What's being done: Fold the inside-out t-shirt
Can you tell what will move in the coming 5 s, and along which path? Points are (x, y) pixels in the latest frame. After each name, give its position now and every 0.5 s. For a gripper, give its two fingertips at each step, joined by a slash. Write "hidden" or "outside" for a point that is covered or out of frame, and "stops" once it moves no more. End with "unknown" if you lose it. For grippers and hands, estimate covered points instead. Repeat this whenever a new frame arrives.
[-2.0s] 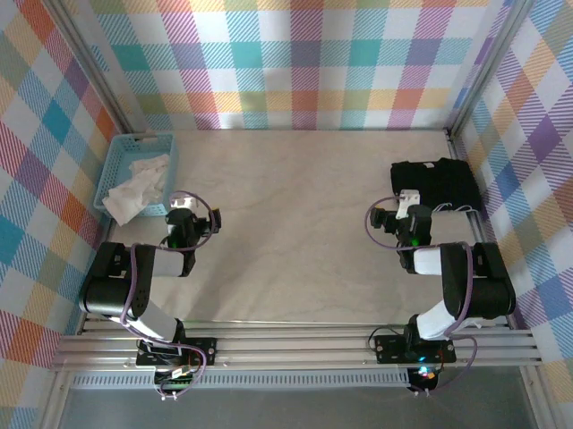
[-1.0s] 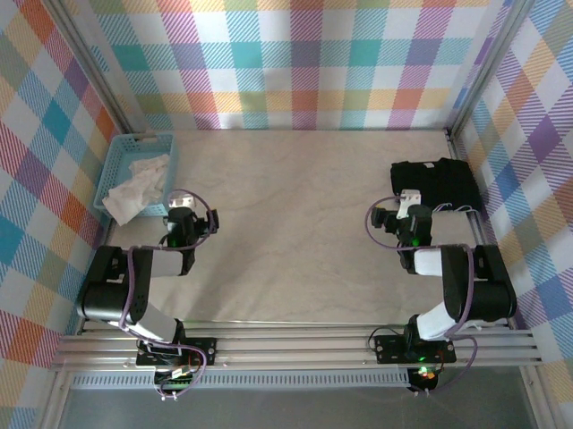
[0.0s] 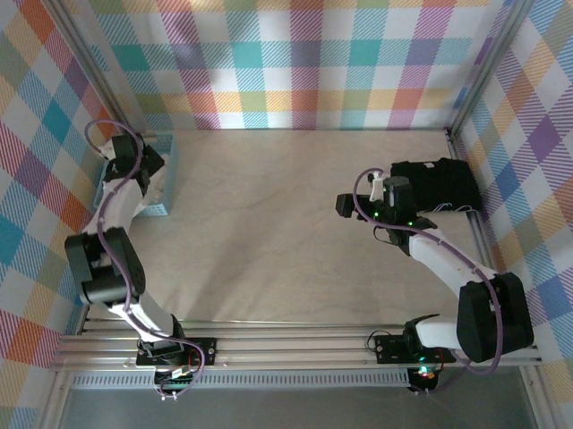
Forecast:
white t-shirt: (138, 189) (138, 189) (144, 176) (156, 152) (244, 182) (245, 198) (269, 210) (288, 224) (287, 209) (286, 193) (290, 214)
robot's left gripper: (123, 181)/(148, 159) (136, 187)/(151, 178) (125, 157)/(126, 156) (133, 95)/(134, 94) (235, 148)/(236, 147) (244, 158)/(245, 157) (269, 157)/(288, 156) (220, 227)/(251, 222) (257, 222)/(258, 222) (233, 139)/(233, 139) (243, 167)/(262, 163)
robot's right gripper: (340, 199)/(366, 200) (341, 201)/(368, 202) (344, 200)/(372, 201) (354, 177)/(384, 180) (363, 180)/(387, 189) (373, 181)/(396, 192) (365, 164)/(387, 175) (312, 233)/(335, 233) (312, 206)/(312, 206) (336, 112)/(336, 112) (303, 131)/(314, 129)

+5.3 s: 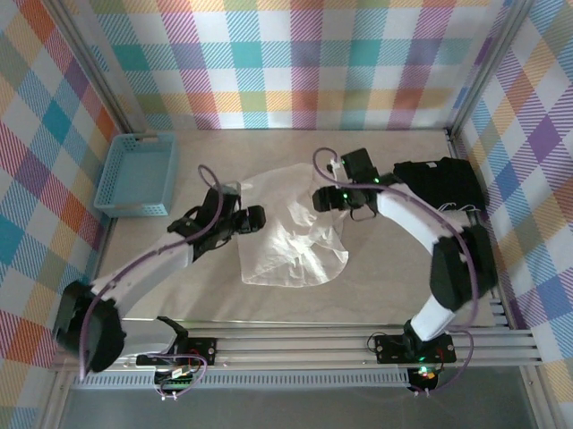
white t-shirt: (292, 226) (292, 226) (294, 220) (302, 213) (311, 214) (309, 212) (307, 203) (322, 210) (317, 217) stops
robot's left gripper: (235, 218)/(260, 215) (248, 263)/(273, 266) (256, 260)/(256, 260) (255, 185)/(261, 185) (282, 218)/(304, 219) (298, 221)/(304, 222) (241, 154)/(245, 155) (240, 174)/(247, 174) (292, 204)/(310, 206) (305, 205)/(320, 207) (312, 204)/(321, 206)
robot's right gripper: (316, 202)/(335, 199) (334, 260)/(356, 259) (342, 237)/(342, 237) (340, 148)/(340, 148) (335, 168)/(335, 168) (336, 170)/(336, 170) (361, 127)/(361, 127) (361, 121)/(361, 121) (356, 160)/(356, 160) (360, 157)/(360, 157) (362, 156)/(362, 156)

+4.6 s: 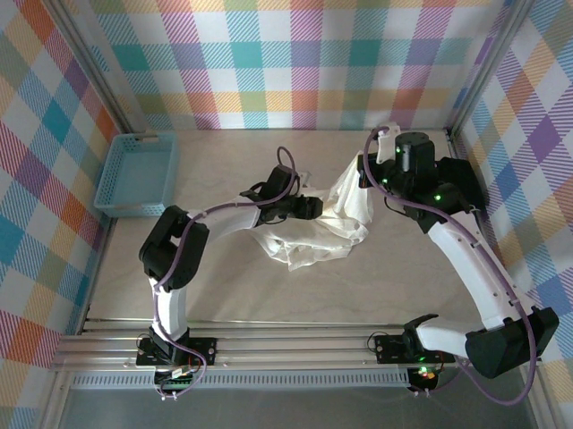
white t-shirt: (316, 218) (316, 218) (305, 205) (297, 199) (292, 206) (285, 218) (281, 224) (280, 225) (280, 225) (282, 203) (283, 185)
robot's left gripper: (305, 206)/(320, 208) (314, 202)/(320, 203) (296, 167)/(296, 167) (256, 132)/(256, 132) (244, 140)/(244, 140) (226, 166)/(227, 166) (228, 174)/(228, 174) (229, 175)/(229, 175) (227, 174)/(228, 174) (214, 161)/(214, 161) (151, 127)/(151, 127)
robot's right gripper: (362, 157)/(362, 157) (362, 156)/(362, 156) (372, 149)/(372, 149) (365, 133)/(365, 133) (352, 147)/(352, 147) (328, 180)/(329, 180) (328, 202)/(342, 200) (330, 218)/(345, 217) (335, 220)/(343, 220) (356, 170)/(356, 170) (388, 124)/(388, 124)

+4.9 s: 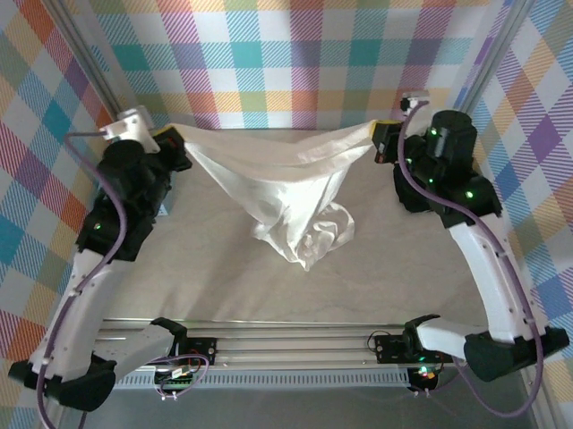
white t-shirt: (284, 181) (278, 198) (284, 102) (273, 130) (285, 175) (284, 121) (278, 128) (282, 193) (280, 203) stops
robot's left gripper: (171, 129)/(171, 129) (180, 135)/(180, 135) (173, 39)/(174, 39) (87, 70)/(87, 70) (133, 54)/(133, 54) (161, 18)/(161, 18) (149, 93)/(149, 93) (238, 260)/(238, 260) (242, 251)/(266, 255) (310, 248)/(327, 262) (313, 252)/(321, 259)
robot's right gripper: (377, 124)/(377, 124) (379, 135)/(379, 135) (398, 23)/(398, 23) (453, 46)/(453, 46) (439, 38)/(439, 38) outside (410, 47)/(410, 47) (374, 213)/(374, 213) (373, 208)/(373, 208) stops

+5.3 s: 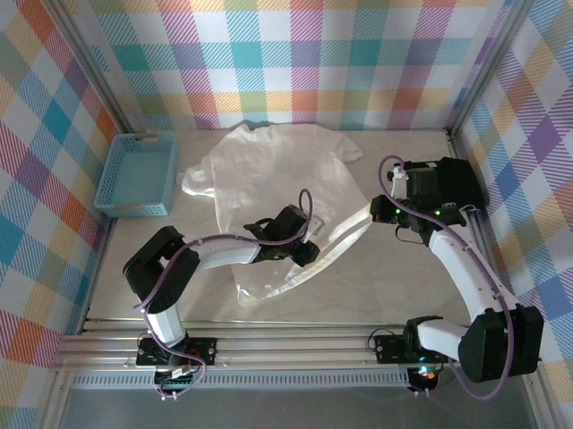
white t-shirt: (279, 203) (282, 206) (280, 206) (279, 205) (280, 204) (282, 205) (288, 209) (295, 213) (300, 215) stops
robot's left gripper: (311, 249)/(316, 252) (313, 239)/(313, 239) (306, 209)/(306, 209) (303, 207)/(303, 207) (301, 204)/(301, 204) (304, 206)/(304, 206) (328, 196)/(328, 196) (342, 201)/(342, 201) (340, 198)/(340, 198) (327, 196)/(327, 196) (319, 208)/(319, 209)
robot's right gripper: (373, 206)/(373, 206) (343, 222)/(369, 222) (300, 265)/(313, 253) (289, 249)/(298, 241) (288, 233)/(298, 226) (288, 221)/(298, 216) (287, 222)/(299, 217) (288, 218)/(306, 211) (289, 210)/(309, 201) (293, 217)/(312, 208) (301, 210)/(319, 201)

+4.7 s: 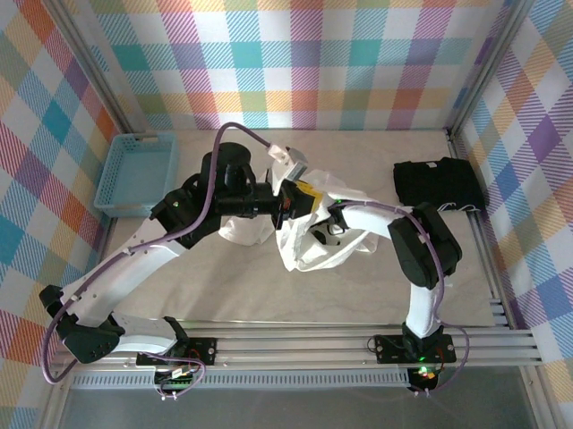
white t-shirt: (301, 220) (304, 212) (307, 219) (297, 210) (284, 205) (280, 209) (280, 207) (286, 206) (299, 211) (291, 200) (284, 189)
robot's left gripper: (321, 198)/(321, 198) (314, 209)/(314, 209) (287, 168)/(287, 168) (247, 137)/(247, 137) (204, 144)/(205, 144) (216, 161)/(216, 161) (196, 182)/(197, 182) (196, 198)/(206, 191) (242, 199)/(264, 192) (275, 184)/(288, 180) (251, 175)/(252, 175)
robot's right gripper: (300, 218)/(318, 208) (298, 210)/(318, 200) (305, 211)/(313, 207) (307, 220)/(307, 220) (304, 218)/(305, 218) (287, 202)/(288, 202) (298, 170)/(298, 170) (313, 165)/(313, 165) (311, 168)/(311, 168) (310, 172)/(310, 172) (313, 149)/(313, 149)

